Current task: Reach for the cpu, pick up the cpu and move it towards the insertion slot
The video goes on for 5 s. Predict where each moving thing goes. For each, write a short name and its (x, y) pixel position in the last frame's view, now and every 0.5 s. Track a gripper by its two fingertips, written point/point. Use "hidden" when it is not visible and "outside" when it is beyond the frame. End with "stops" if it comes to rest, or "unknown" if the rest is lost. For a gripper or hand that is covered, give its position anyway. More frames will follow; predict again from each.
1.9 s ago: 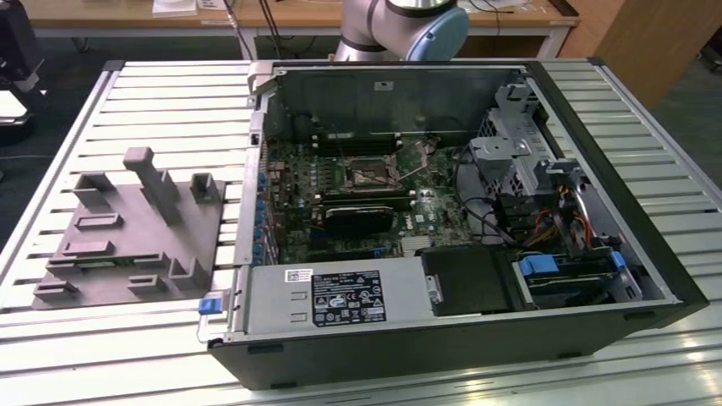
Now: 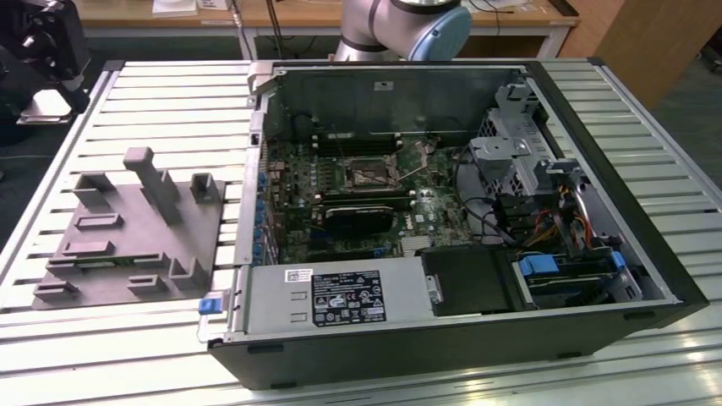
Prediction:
silver square CPU: (47, 106) (59, 106) (71, 105) (83, 105) (96, 104) (110, 104) (125, 104) (141, 103) (155, 103) (172, 103) (190, 102)
gripper: (89, 108)/(44, 110) (100, 108)/(54, 110) (110, 108)/(65, 110) (123, 107)/(78, 109) (136, 107)/(91, 109) (149, 107)/(105, 108) (163, 106)/(119, 108) (177, 106)/(134, 108) (192, 106)/(149, 107) (208, 105)/(165, 107) (224, 105)/(181, 106)

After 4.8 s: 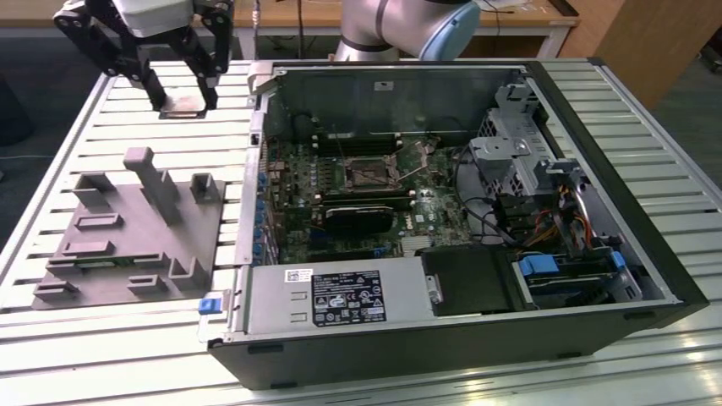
silver square CPU: (183, 103) (202, 102) (221, 101) (239, 101) (263, 100) (284, 99) (305, 99) (326, 98) (346, 97) (365, 97) (373, 100)
gripper: (218, 105)/(175, 106) (234, 105)/(191, 106) (253, 104)/(211, 105) (273, 103)/(231, 105) (292, 103)/(251, 104) (312, 102)/(271, 103) (331, 102)/(291, 103) (351, 101)/(310, 102) (370, 101)/(330, 102) (388, 101)/(349, 101) (398, 105)/(359, 105)

